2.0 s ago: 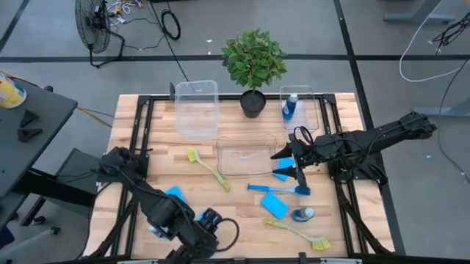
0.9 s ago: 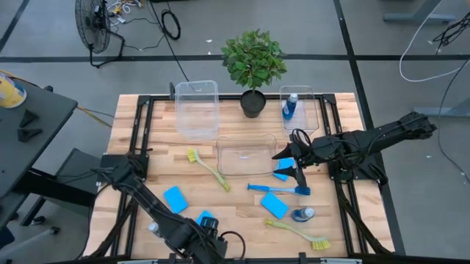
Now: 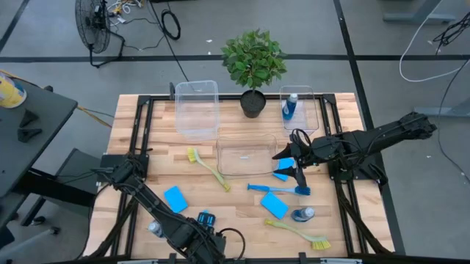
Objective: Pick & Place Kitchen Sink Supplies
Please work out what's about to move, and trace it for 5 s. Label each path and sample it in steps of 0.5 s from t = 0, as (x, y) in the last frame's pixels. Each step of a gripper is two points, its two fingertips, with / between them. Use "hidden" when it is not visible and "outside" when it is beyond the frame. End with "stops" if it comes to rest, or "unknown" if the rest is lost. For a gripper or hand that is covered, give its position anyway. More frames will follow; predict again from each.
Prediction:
blue dish soap bottle: hidden hidden hidden hidden (223, 214) (232, 188) (246, 172) (256, 162) (254, 170) (253, 184) (259, 183)
robot's left gripper: (208, 240)/(204, 254) (210, 245)/(208, 254) (211, 244)/(209, 253) (213, 233)/(211, 242) (216, 205)/(214, 214) (222, 179)/(218, 188) (237, 163)/(231, 172) (243, 156)/(237, 166) (246, 161)/(240, 170) (249, 175)/(242, 182) (256, 169)/(249, 177)
robot's right gripper: (274, 172)/(273, 159) (274, 172)/(273, 159) (274, 172)/(273, 159) (274, 173)/(273, 160) (275, 178)/(271, 166) (272, 168)/(269, 155) (276, 158)/(271, 147) (280, 166)/(272, 154) (270, 169)/(263, 158) (267, 179)/(259, 168) (268, 188)/(258, 176)

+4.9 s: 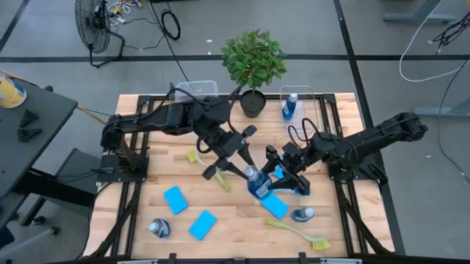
blue dish soap bottle: (258, 183) (261, 185) (265, 184) (265, 184) (264, 179) (258, 165) (255, 151) (265, 133) (286, 112) (303, 99) (315, 90)
robot's left gripper: (256, 170)/(249, 178) (259, 170)/(252, 177) (264, 168)/(257, 174) (265, 166)/(257, 174) (261, 155)/(248, 169) (238, 147)/(230, 157) (231, 152)/(231, 152) (239, 166)/(239, 166) (247, 159)/(247, 159) (248, 147)/(248, 147) (248, 146)/(248, 147)
robot's right gripper: (268, 188)/(258, 176) (270, 191)/(259, 180) (268, 192)/(258, 182) (268, 191)/(261, 184) (267, 191)/(261, 185) (253, 168)/(251, 160) (253, 156)/(254, 149) (261, 135)/(265, 129) (284, 114)/(290, 111) (301, 103)/(308, 102) (313, 93)/(320, 93)

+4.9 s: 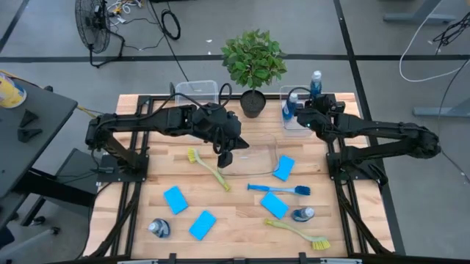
blue dish soap bottle: (315, 89) (315, 95) (314, 95) (313, 90) (306, 92) (304, 97) stops
robot's left gripper: (248, 146)/(248, 147) (248, 146)/(248, 147) (248, 146)/(248, 146) (248, 145)/(248, 145) (248, 145)/(248, 146) (248, 145)/(248, 146) (248, 145)/(248, 146) (248, 145)/(248, 146) (248, 147)/(248, 147) (243, 145)/(243, 145) (232, 154)/(232, 154)
robot's right gripper: (311, 94)/(318, 94) (310, 99)/(317, 99) (308, 97)/(315, 98) (308, 93)/(314, 93) (302, 96)/(308, 95) (301, 96)/(308, 95) (297, 97)/(309, 96) (298, 88)/(310, 86) (297, 89)/(308, 84) (276, 112)/(282, 103) (275, 124)/(275, 120)

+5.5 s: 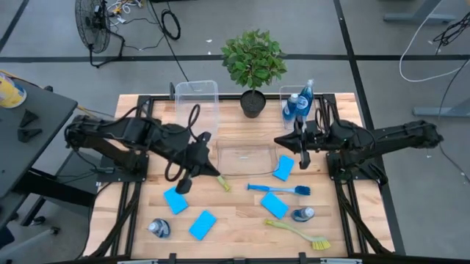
robot's left gripper: (219, 175)/(219, 176) (198, 196)/(198, 197) (174, 204)/(174, 204) (163, 193)/(163, 193) (150, 180)/(150, 180) (158, 191)/(158, 191) (155, 199)/(155, 199) (152, 200)/(152, 200) (149, 207)/(149, 207) (148, 207)/(148, 207) (148, 213)/(148, 213)
robot's right gripper: (274, 140)/(274, 140) (276, 145)/(276, 145) (269, 153)/(269, 153) (266, 152)/(266, 152) (266, 151)/(266, 151) (266, 148)/(266, 148) (265, 152)/(265, 152) stops

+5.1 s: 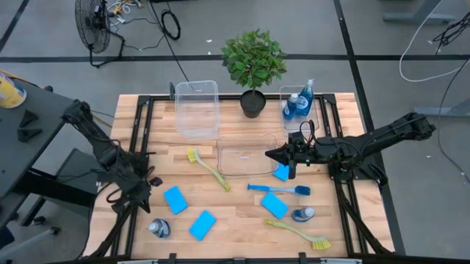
blue dish soap bottle: (159, 228) (159, 228) (159, 228) (159, 228) (160, 230) (161, 232) (161, 232) (164, 235) (174, 223) (194, 199) (220, 175)
robot's left gripper: (149, 213)/(149, 213) (153, 215)/(151, 217) (152, 215)/(143, 223) (159, 218)/(148, 227) (163, 226)/(151, 234) (164, 230)/(152, 238) (162, 232)/(153, 237) (165, 236)/(156, 242) (172, 220)/(165, 228) (196, 195)/(191, 205) (226, 170)/(224, 180)

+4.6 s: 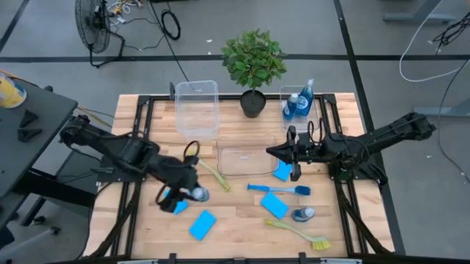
blue dish soap bottle: (198, 194) (223, 171) (234, 154) (234, 147) (234, 147) (234, 147) (234, 145) (234, 146) (238, 146) (241, 146) (244, 146)
robot's left gripper: (202, 190)/(198, 200) (230, 166)/(228, 176) (237, 148)/(236, 157) (237, 144)/(237, 153) (237, 144)/(237, 153) (237, 143)/(237, 152) (237, 142)/(237, 151) (237, 142)/(237, 151) (240, 142)/(239, 151) (240, 138)/(239, 153) (238, 139)/(238, 156)
robot's right gripper: (266, 150)/(266, 150) (266, 150)/(266, 150) (271, 138)/(272, 132) (264, 137)/(265, 122) (246, 149)/(247, 131) (236, 151)/(237, 133) (234, 147)/(235, 130) (234, 150)/(234, 135) (234, 147)/(234, 138) (234, 148)/(234, 140) (245, 141)/(245, 133)

